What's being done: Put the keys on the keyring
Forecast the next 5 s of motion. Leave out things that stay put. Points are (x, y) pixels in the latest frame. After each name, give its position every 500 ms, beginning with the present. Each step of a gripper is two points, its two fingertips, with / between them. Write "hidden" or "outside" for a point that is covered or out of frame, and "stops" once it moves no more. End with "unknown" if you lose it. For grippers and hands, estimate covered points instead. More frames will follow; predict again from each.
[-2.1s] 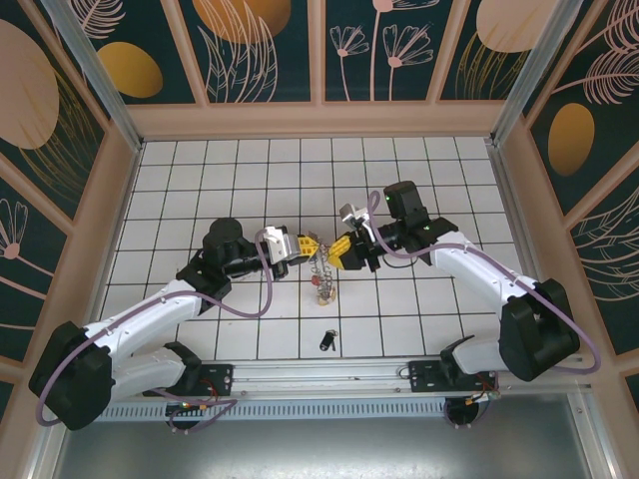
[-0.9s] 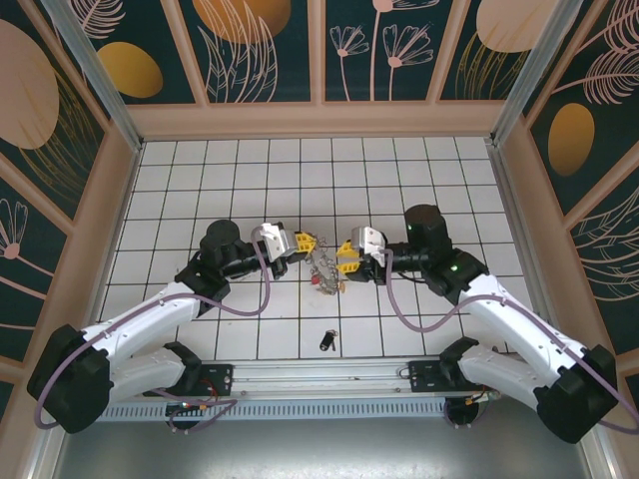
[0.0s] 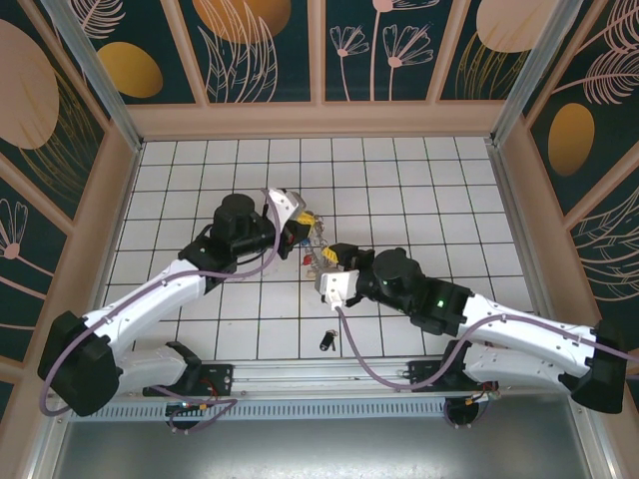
large metal keyring with tags: (318, 246) (318, 241) (321, 237) (321, 239) (321, 239) (321, 238) (321, 238) (321, 238) (321, 240) (324, 250) (331, 265)
key with blue tag: (305, 242) (304, 238) hidden hidden hidden hidden hidden hidden hidden hidden (327, 263)
robot's left gripper: (313, 221)/(314, 221) (315, 217)/(315, 218) (315, 218)/(315, 218) (315, 218)/(316, 219) (316, 218)/(316, 219) (316, 219)/(316, 219) (316, 219)/(316, 219) (316, 219)/(317, 219) (316, 218)/(317, 219) (322, 224)/(322, 224) (323, 231)/(324, 232)
robot's right gripper: (322, 271)/(324, 252) (324, 255)/(329, 234) (334, 240)/(339, 225) (335, 238)/(339, 223) (331, 252)/(335, 232) (331, 239)/(335, 223) (333, 243)/(335, 228) (333, 237)/(334, 231) (335, 233)/(335, 232) (339, 240)/(339, 240) (334, 253)/(334, 253)

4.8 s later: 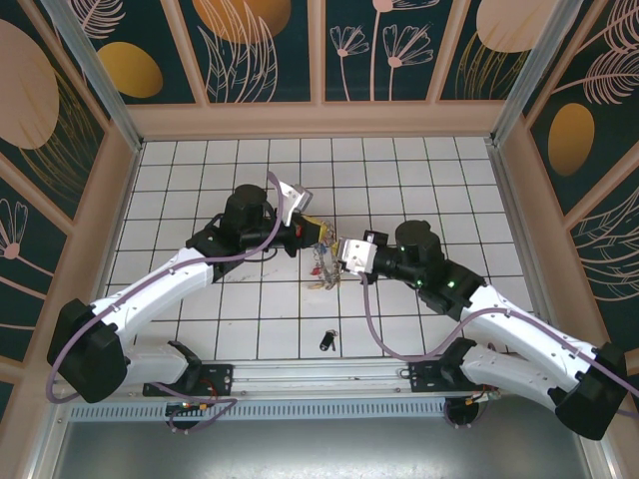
large metal keyring with tags: (326, 256) (339, 280) (331, 263) (323, 276) (329, 277) (335, 277) (331, 275) (323, 274) (322, 274) (328, 272) (327, 274)
key with blue tag: (321, 249) (337, 286) (331, 272) (335, 280) (335, 280) (334, 280) (330, 276) (327, 273) (328, 270) (326, 264) (318, 267)
robot's left gripper: (324, 227)/(324, 227) (310, 221)/(317, 232) (305, 247)/(310, 264) (321, 242)/(323, 254) (327, 246)/(329, 257) (331, 253)/(332, 254) (326, 251)/(326, 252) (323, 254)/(323, 255) (323, 252)/(323, 253) (322, 249)/(323, 258) (316, 251)/(318, 265)
robot's right gripper: (334, 248)/(334, 248) (338, 257)/(338, 257) (337, 252)/(337, 251) (335, 250)/(335, 250) (335, 251)/(335, 251) (336, 253)/(336, 253) (344, 263)/(345, 252) (332, 261)/(332, 251) (330, 259)/(329, 250) (328, 253)/(328, 253) (329, 253)/(329, 253)

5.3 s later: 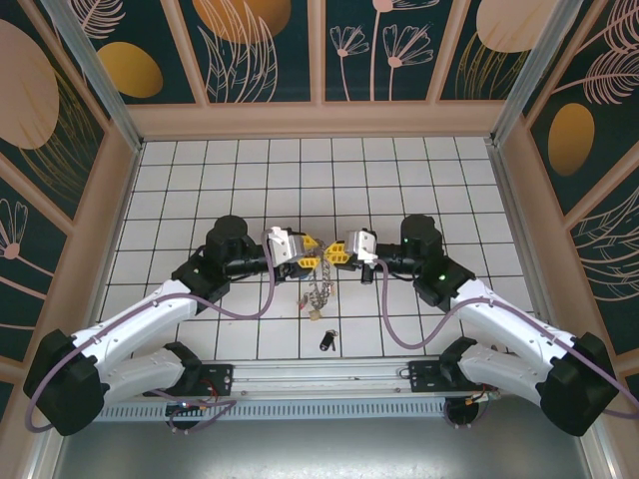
key with blue tag: (310, 275) (321, 272) (318, 273) (319, 273) (320, 273) (325, 273) (327, 274) (326, 274) (325, 275) (321, 274) (316, 271)
robot's left gripper: (317, 246)/(320, 260) (319, 250)/(320, 256) (319, 253)/(319, 254) (318, 254)/(318, 255) (318, 257)/(319, 258) (318, 255)/(320, 266) (318, 256)/(319, 267) (318, 257)/(318, 264) stops

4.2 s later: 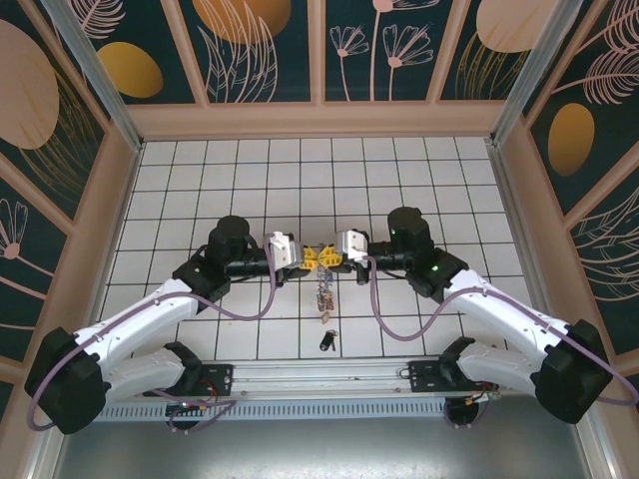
large metal keyring with tags: (324, 278) (321, 276) (318, 273) (309, 270) (289, 261) (286, 271) stops
key with blue tag: (324, 275) (319, 272) (314, 269) (297, 269) hidden (276, 279) stops
robot's left gripper: (319, 259)/(319, 263) (317, 258)/(318, 264) (316, 259)/(317, 260) (300, 249)/(301, 250) (277, 243)/(278, 244) (277, 254)/(278, 254) (279, 256)/(280, 257) stops
robot's right gripper: (319, 260)/(319, 259) (317, 259)/(317, 259) (317, 257)/(317, 257) (332, 270)/(347, 230) (343, 244)/(373, 229) (338, 331)/(353, 333) (344, 332)/(350, 341) (336, 331)/(342, 338) (334, 330)/(339, 337) (336, 331)/(339, 335) (336, 329)/(336, 329)

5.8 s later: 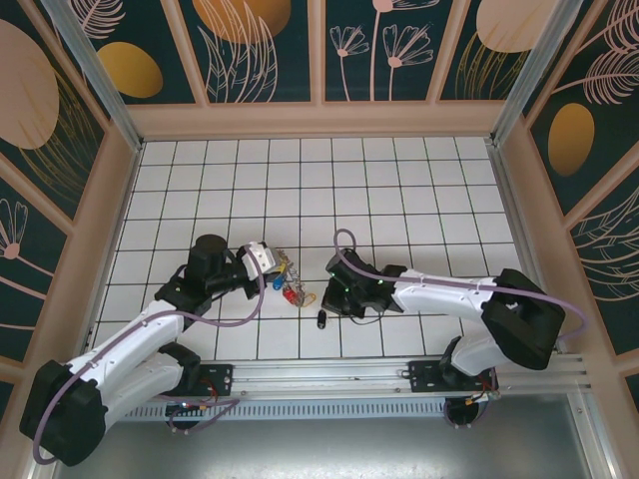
key with black tag: (321, 317) (321, 286) (304, 269) hidden hidden hidden (365, 280) (366, 280) hidden (316, 280) (304, 273)
robot's right gripper: (328, 305)/(328, 305) (325, 278)/(325, 278) (307, 261)/(307, 261) (345, 254)/(345, 254) (368, 274)/(369, 274) (356, 269)/(357, 269) (352, 271)/(358, 268) (356, 274)/(360, 271) (355, 271)/(356, 271) (316, 275)/(316, 275) (297, 266)/(297, 266)

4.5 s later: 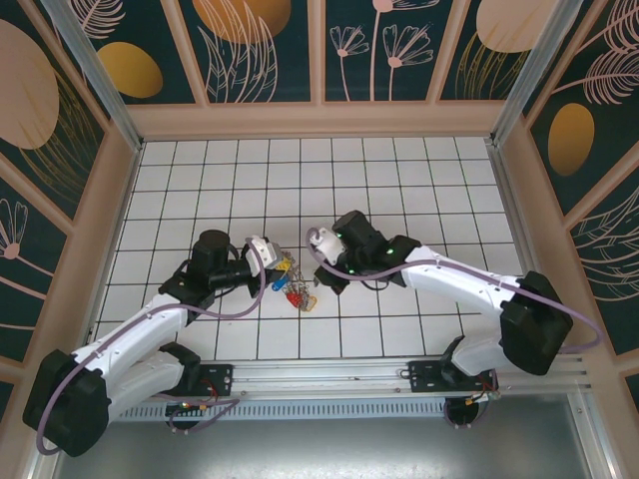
key with black tag: (316, 280) (304, 273) (294, 267) (294, 265) (295, 262) (295, 260) (295, 259) (294, 259) stops
robot's right gripper: (318, 274)/(318, 273) (297, 267)/(297, 267) (294, 264)/(294, 264) (295, 260)/(295, 260) (293, 259)/(293, 259) (297, 251)/(297, 251) (299, 253)/(300, 252) (294, 259)/(295, 259) (293, 254)/(293, 254) stops

